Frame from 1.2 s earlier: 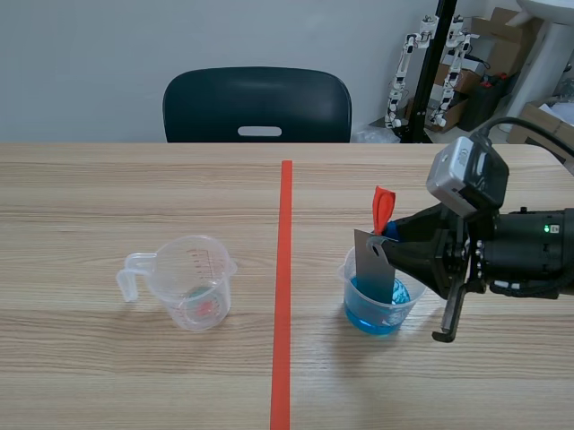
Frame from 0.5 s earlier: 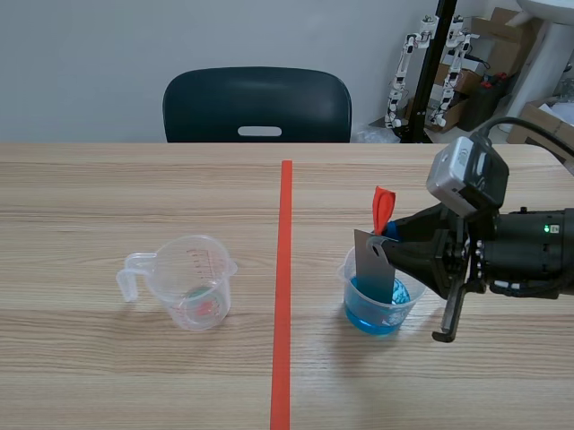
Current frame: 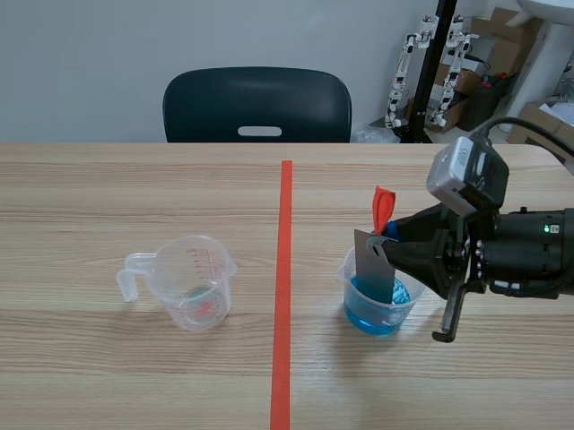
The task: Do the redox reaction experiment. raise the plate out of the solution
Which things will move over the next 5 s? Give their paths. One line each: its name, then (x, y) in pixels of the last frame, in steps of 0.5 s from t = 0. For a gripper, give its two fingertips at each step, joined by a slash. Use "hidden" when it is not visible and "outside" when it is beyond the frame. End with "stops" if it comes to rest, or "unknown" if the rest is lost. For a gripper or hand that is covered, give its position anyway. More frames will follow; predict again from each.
metal plate with red tape tab: (375, 274) (375, 274) (375, 274) (376, 274) (378, 251) (379, 214) (385, 207) (413, 186) (439, 150) (449, 137) (451, 140)
robot's left gripper: outside outside outside outside outside (49, 289)/(93, 403) (148, 212)/(175, 256) (256, 248)/(256, 248) (312, 237)/(312, 237) (304, 240)/(304, 240) (315, 219)/(315, 219)
robot's right gripper: (378, 237)/(378, 236) (378, 237)/(378, 236) (378, 237)/(378, 236) (378, 237)/(378, 236) (387, 202)/(387, 200) (390, 166)/(391, 164) (393, 166)/(394, 165) (439, 121)/(439, 120) (457, 95)/(458, 94) (469, 72)/(470, 70) (469, 73)/(470, 71)

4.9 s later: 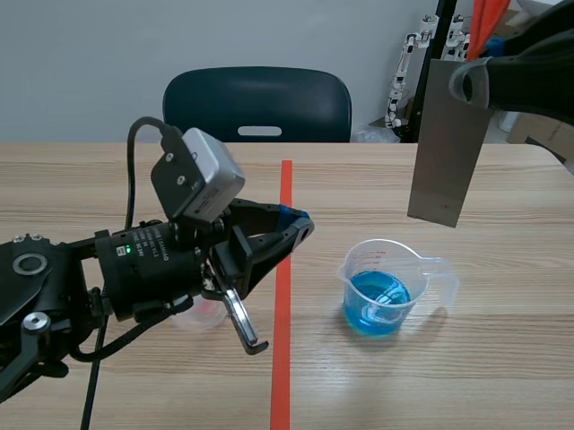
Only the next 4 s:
robot's left gripper: (307, 218)/(307, 218) (331, 221)/(331, 221) (344, 217)/(344, 217) (343, 212)/(343, 212) stops

